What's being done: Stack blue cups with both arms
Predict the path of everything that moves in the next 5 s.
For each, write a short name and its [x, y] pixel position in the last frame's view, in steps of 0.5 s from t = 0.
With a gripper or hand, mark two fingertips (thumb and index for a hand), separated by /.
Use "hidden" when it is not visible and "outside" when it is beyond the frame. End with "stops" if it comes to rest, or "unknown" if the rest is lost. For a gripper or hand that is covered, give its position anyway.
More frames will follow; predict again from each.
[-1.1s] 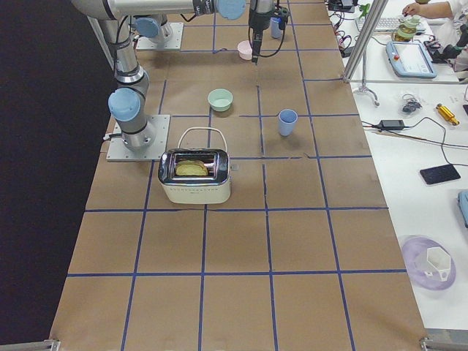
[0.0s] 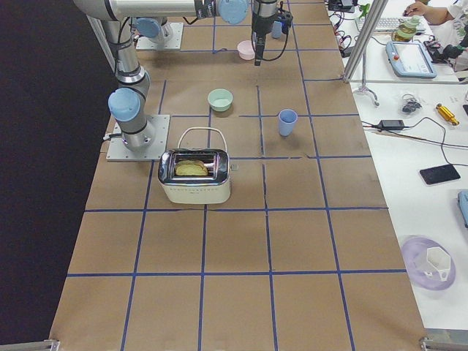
blue cup: [287, 123] [287, 123] [287, 123] [287, 123] [287, 123] [287, 121] [286, 116] [285, 111] [280, 101] [275, 91] [274, 83]
blue cup: [276, 27] hidden hidden [276, 27] [276, 27] [278, 31] [283, 39] [288, 47] [287, 56] [286, 65] [285, 69]
left gripper: [257, 66]/[257, 62] [271, 90]/[271, 86] [284, 112]/[283, 107] [291, 122]/[290, 117] [291, 132]/[290, 127] [290, 134]/[289, 130] [289, 126]/[289, 122] [288, 117]/[288, 114] [283, 106]/[283, 104] [277, 96]/[277, 93] [276, 87]/[276, 84]
right gripper: outside outside outside [283, 28]/[283, 24] [281, 30]/[281, 27] [282, 35]/[282, 32] [287, 42]/[287, 39] [291, 49]/[291, 46] outside outside outside

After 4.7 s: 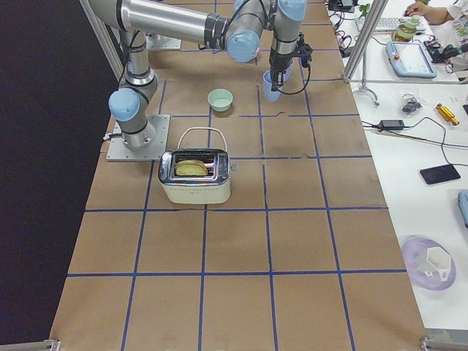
blue cup: [272, 86] [276, 80] [279, 74] [282, 68] [284, 57] [286, 46] [288, 50] [288, 56] [287, 61] stops
left gripper: [274, 91]/[274, 88] [277, 84]/[277, 81] [281, 78]/[281, 75] [284, 71]/[284, 68] [284, 60]/[284, 57] [284, 48]/[284, 46] [287, 51]/[287, 49] [288, 54]/[288, 51] [289, 54]/[289, 51] [281, 58]/[281, 54] [266, 65]/[266, 61]
human hand: [408, 9]/[404, 13] [409, 7]/[405, 11] [409, 5]/[405, 9] [409, 3]/[406, 7] [411, 3]/[408, 6] stops

